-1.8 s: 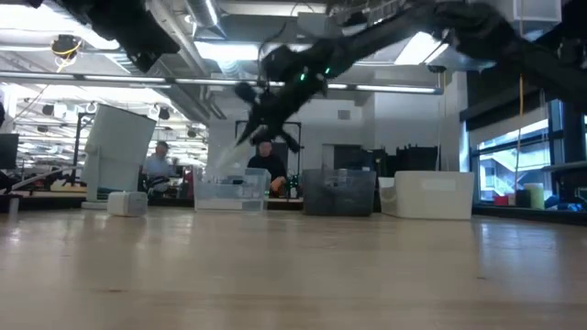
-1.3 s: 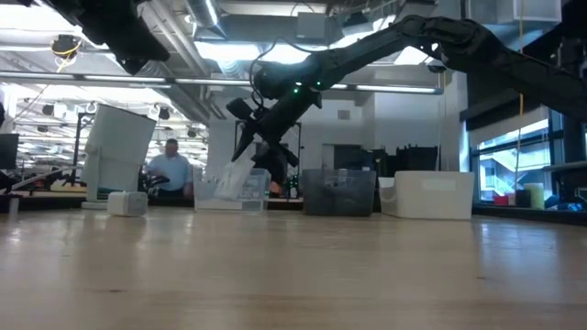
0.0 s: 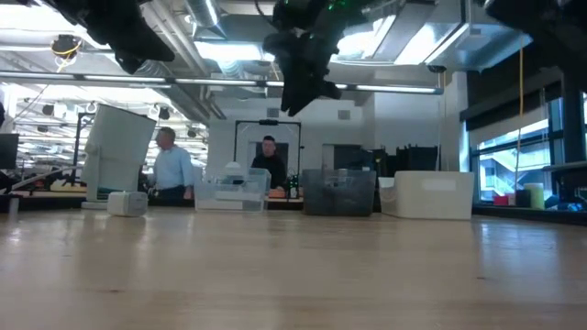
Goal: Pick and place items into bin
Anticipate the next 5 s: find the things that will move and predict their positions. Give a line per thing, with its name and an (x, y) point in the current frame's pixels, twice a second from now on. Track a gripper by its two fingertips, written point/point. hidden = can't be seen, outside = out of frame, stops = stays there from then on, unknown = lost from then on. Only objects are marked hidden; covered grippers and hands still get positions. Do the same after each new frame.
white power adapter: (127, 204) (127, 204) (127, 204) (129, 203) (137, 198) (145, 194) (227, 128) (310, 25) hidden hidden hidden
robot's left gripper: (173, 57)/(173, 57) (177, 62)/(177, 61) (193, 105)/(191, 95) (153, 152)/(125, 151) (146, 197)/(116, 198) (130, 212)/(113, 213) (284, 105)/(284, 96) (317, 27)/(318, 9) outside outside outside
robot's right gripper: (283, 111)/(290, 116) (349, 102)/(351, 107) (459, 162)/(459, 166) (454, 161)/(455, 166) (448, 157)/(450, 162) (448, 156)/(450, 162) (425, 142)/(426, 147) (365, 30)/(362, 40) outside outside/(308, 4) outside

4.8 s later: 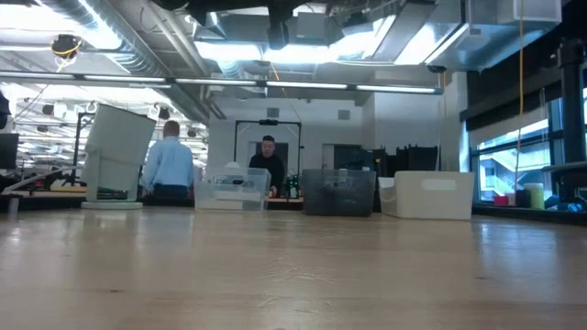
white power adapter: hidden hidden hidden hidden hidden (403, 123) (423, 176) hidden hidden hidden hidden
robot's left gripper: outside outside outside outside (292, 75)/(301, 48) (284, 89)/(296, 64) (292, 79)/(304, 51) (288, 85)/(301, 58) (288, 85)/(302, 58) (290, 81)/(304, 53) (277, 95)/(292, 76)
robot's right gripper: outside outside outside (307, 4)/(312, 4) (343, 49)/(353, 38) (390, 126)/(398, 122) (419, 193)/(423, 188) (416, 191)/(422, 190) (408, 189)/(416, 187) (409, 189)/(416, 187) (410, 182)/(416, 181)

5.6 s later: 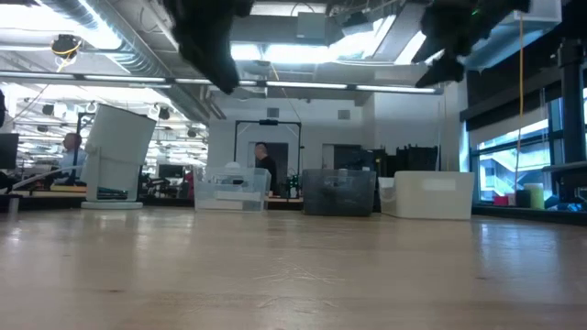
gray cable bundle: hidden hidden hidden hidden hidden hidden hidden (18, 198) (182, 117) (299, 60) (322, 44)
robot's left gripper: (231, 92)/(237, 84) (123, 117)/(94, 113) outside outside outside outside outside outside (175, 120)/(174, 120) (319, 51)/(320, 50) (322, 47)/(323, 46)
robot's right gripper: (410, 66)/(414, 89) (420, 30)/(420, 75) outside/(403, 36) (388, 6)/(387, 59) (378, 24)/(376, 74) (376, 20)/(375, 69) (376, 21)/(375, 70) (376, 21)/(375, 70) (371, 41)/(374, 75) (374, 65)/(382, 80) (345, 31)/(344, 48)

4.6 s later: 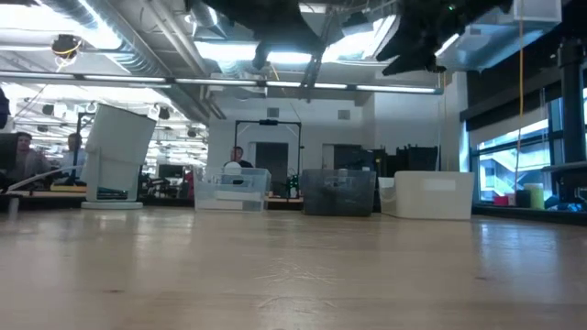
gray cable bundle: (318, 51) (320, 46) (310, 55) (310, 60) (315, 67) (328, 134) (337, 178) (338, 189) stops
robot's left gripper: (321, 48)/(322, 47) (321, 48)/(322, 47) (314, 57)/(314, 56) (313, 55)/(313, 55) (308, 59)/(311, 56) (260, 52)/(265, 48) (242, 53)/(246, 50) (242, 56)/(246, 53) (256, 42)/(256, 42) (265, 69)/(265, 69) (195, 72)/(195, 72)
robot's right gripper: (376, 61)/(382, 75) (335, 26)/(334, 45) (305, 36)/(307, 50) (301, 54)/(304, 60) (304, 59)/(305, 61) (321, 114)/(323, 116) (323, 168)/(328, 171) (337, 140)/(346, 146) (372, 97)/(372, 98) (402, 77)/(402, 77) (397, 74)/(397, 74)

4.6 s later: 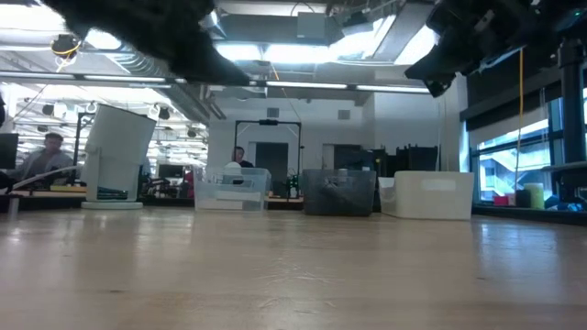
robot's left gripper: (253, 79)/(253, 79) (183, 71)/(183, 71) (151, 71)/(151, 71) (146, 68)/(146, 68) (151, 74)/(151, 74) stops
robot's right gripper: (406, 75)/(405, 75) (394, 69)/(394, 69) (392, 73)/(392, 73) (392, 73)/(392, 73) (420, 84)/(420, 84) (451, 69)/(451, 69) (473, 53)/(473, 53) (472, 76)/(470, 77) stops

